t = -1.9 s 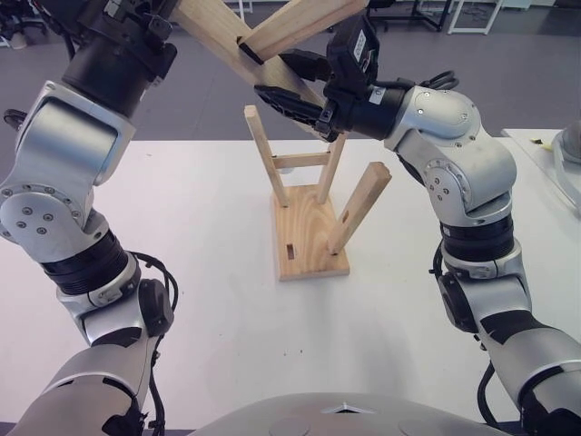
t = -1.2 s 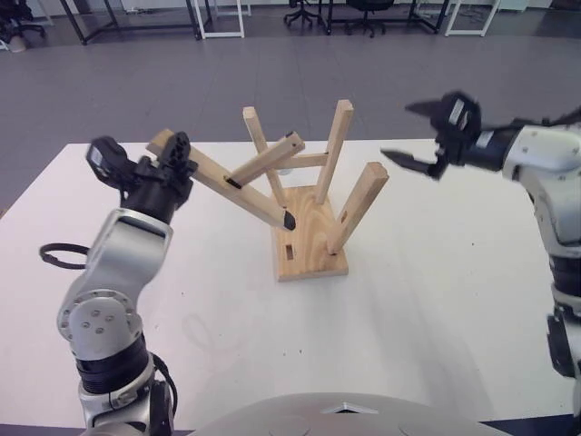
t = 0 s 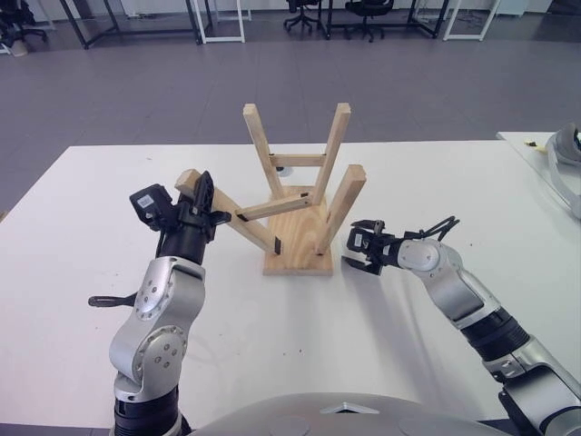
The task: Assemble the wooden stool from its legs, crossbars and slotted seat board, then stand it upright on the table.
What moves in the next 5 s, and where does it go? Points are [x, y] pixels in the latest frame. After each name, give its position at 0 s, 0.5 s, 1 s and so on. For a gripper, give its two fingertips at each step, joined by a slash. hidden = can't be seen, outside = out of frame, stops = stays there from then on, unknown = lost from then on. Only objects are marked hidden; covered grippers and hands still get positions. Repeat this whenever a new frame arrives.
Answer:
wooden leg with crossbar: [243, 210] [252, 206] [254, 204] [263, 204] [268, 206] [265, 207] [259, 206] [258, 205] [259, 205] [258, 203] [256, 201]
partly assembled wooden stool: [303, 198] [295, 197] [293, 195] [299, 193] [306, 193] [303, 193] [296, 192] [295, 191] [296, 190] [294, 189] [290, 186]
left gripper: [207, 171]/[188, 183] [229, 162]/[207, 172] [231, 161]/[210, 170] [242, 160]/[222, 169] [248, 164]/[227, 172] [242, 165]/[222, 173] [235, 164]/[215, 173] [234, 164]/[214, 173] stops
right gripper: [342, 257]/[350, 223] [353, 199]/[378, 170] [344, 132]/[382, 99] [304, 170]/[323, 129] [312, 190]/[323, 155] [314, 184]/[331, 145] [318, 181]/[337, 137] [318, 198]/[322, 158] [312, 202]/[309, 167] [309, 201]/[306, 167] [306, 194]/[305, 160]

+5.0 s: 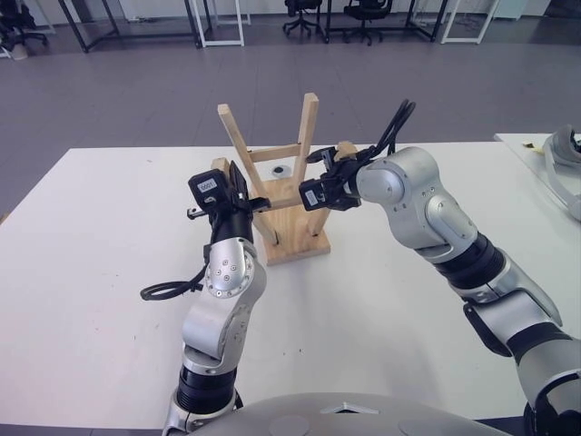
wooden leg with crossbar: [256, 201] [251, 198] [246, 195] [241, 192] [234, 189] [230, 189] [236, 191] [268, 195] [294, 200] stops
partly assembled wooden stool: [290, 186] [286, 185] [281, 184] [276, 183] [271, 182] [270, 182] [276, 183] [293, 184] [305, 185] stops
left gripper: [232, 160]/[212, 170] [227, 156]/[206, 164] [222, 151]/[200, 159] [217, 147]/[194, 154] [219, 160]/[195, 162] [204, 132]/[170, 135] [165, 81]/[118, 88] [174, 87]/[130, 91] [252, 115]/[213, 110] [280, 129]/[244, 120] [275, 127]/[240, 118]
right gripper: [306, 194]/[305, 160] [310, 196]/[313, 161] [313, 197]/[322, 162] [317, 198]/[330, 163] [320, 133]/[354, 95] [304, 110]/[346, 67] [289, 144]/[322, 101] [325, 150]/[358, 118] [340, 137]/[378, 105] [320, 97]/[367, 67] [295, 37]/[350, 11]

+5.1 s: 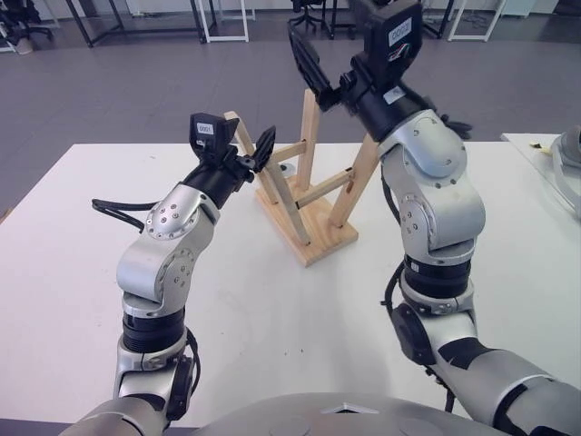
wooden leg with crossbar: [296, 198] [303, 200] [309, 201] [311, 201] [294, 202] [276, 203] [265, 205] [281, 221] [286, 248] [285, 244] [284, 238]
partly assembled wooden stool: [307, 186] [314, 189] [321, 191] [321, 191] [315, 193] [308, 195] [304, 196] [307, 201] [295, 218] [297, 215] [301, 211]
left gripper: [274, 126]/[239, 118] [283, 128]/[246, 117] [290, 130]/[251, 116] [289, 135]/[249, 119] [267, 146]/[235, 128] [245, 157]/[222, 137] [232, 168]/[218, 145] [262, 186]/[255, 158] [295, 201]/[276, 172] [260, 156]/[229, 135] [275, 168]/[250, 146]
right gripper: [290, 25]/[347, 0] [328, 35]/[382, 13] [362, 57]/[409, 41] [374, 125]/[404, 129] [363, 143]/[386, 135] [352, 161]/[368, 141] [341, 177]/[352, 147] [332, 182]/[341, 150] [334, 169]/[347, 138] [353, 109]/[383, 77] [319, 164]/[318, 115]

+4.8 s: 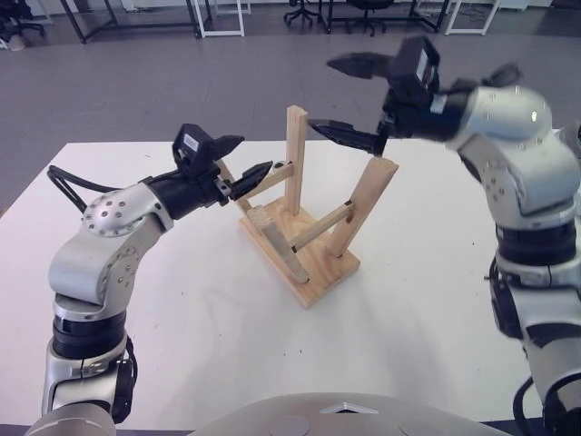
wooden leg with crossbar: [289, 240] [277, 236] [280, 236] [284, 241] [281, 238] [261, 236] [257, 235] [261, 241] [270, 240] [270, 240] [245, 257]
partly assembled wooden stool: [303, 212] [299, 210] [300, 211] [300, 211] [296, 208] [289, 206] [286, 206] [291, 211] [294, 209] [294, 209] [300, 231]
left gripper: [272, 162]/[244, 137] [280, 178]/[258, 159] [284, 181]/[262, 161] [283, 183]/[262, 162] [278, 184]/[257, 164] [254, 144]/[225, 128] [230, 111]/[186, 101] [260, 129]/[214, 116] [254, 133]/[207, 114] [226, 179]/[183, 177] [202, 192]/[159, 196]
right gripper: [308, 122]/[327, 63] [337, 226]/[305, 194] [330, 223]/[317, 213] [332, 225]/[324, 218] [323, 226]/[307, 212] [286, 122]/[283, 80] [260, 158]/[285, 133] [274, 217]/[297, 204] [287, 110]/[320, 91] [365, 186]/[379, 160] [335, 213]/[348, 183]

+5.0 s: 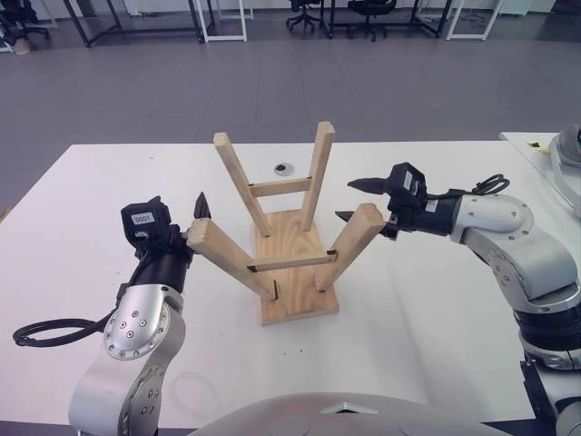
wooden leg with crossbar: [245, 257] [243, 258] [245, 258] [244, 259] [252, 255] [224, 249] [218, 243] [221, 240] [230, 231] [238, 222] [250, 211]
partly assembled wooden stool: [300, 231] [299, 231] [300, 231] [299, 231] [306, 229] [292, 230] [286, 228] [289, 227] [296, 225] [303, 222] [312, 221]
left gripper: [202, 192]/[159, 196] [193, 121]/[139, 111] [314, 193]/[281, 148] [320, 241]/[304, 197] [324, 250]/[310, 211] [278, 218]/[268, 181] [292, 239]/[284, 194] [297, 285]/[295, 244] [300, 273]/[296, 235] [303, 261]/[296, 226] [299, 213]/[287, 170]
right gripper: [335, 213]/[348, 183] [345, 152]/[353, 116] [340, 196]/[333, 165] [317, 225]/[312, 196] [318, 224]/[321, 196] [316, 210]/[325, 185] [319, 217]/[329, 192] [312, 218]/[322, 191] [310, 216]/[321, 187] [309, 213]/[320, 183] [316, 189]/[331, 162]

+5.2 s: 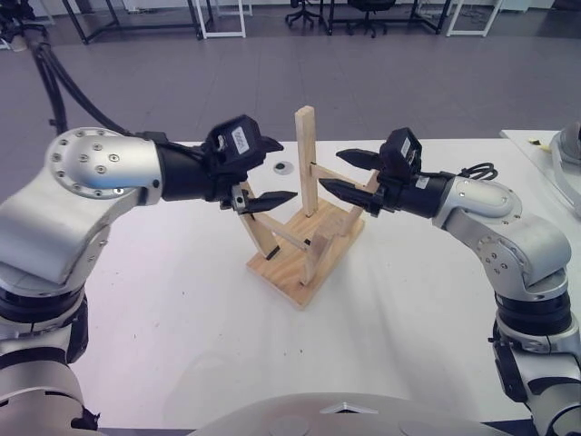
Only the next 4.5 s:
wooden leg with crossbar: [254, 207] [252, 207] [253, 207] [246, 208] [254, 216] [262, 222] [265, 222] [267, 221] [277, 223] [288, 225]
partly assembled wooden stool: [316, 221] [316, 221] [316, 221] [297, 203] [293, 198] [294, 197] [295, 197] [296, 197] [324, 215] [347, 230]
left gripper: [297, 193]/[283, 148] [175, 64]/[134, 47] [223, 221]/[200, 210] [249, 250]/[232, 238] [219, 199]/[190, 189] [189, 155]/[149, 148] [177, 139]/[133, 137] [165, 123]/[116, 127] [213, 153]/[167, 159] [238, 204]/[200, 200]
right gripper: [319, 180]/[336, 154] [310, 153]/[323, 124] [342, 250]/[355, 231] [327, 242]/[338, 223] [353, 125]/[383, 106] [372, 40]/[416, 22] [361, 28]/[405, 12] [350, 17]/[394, 2] [319, 114]/[352, 93] [377, 94]/[412, 71]

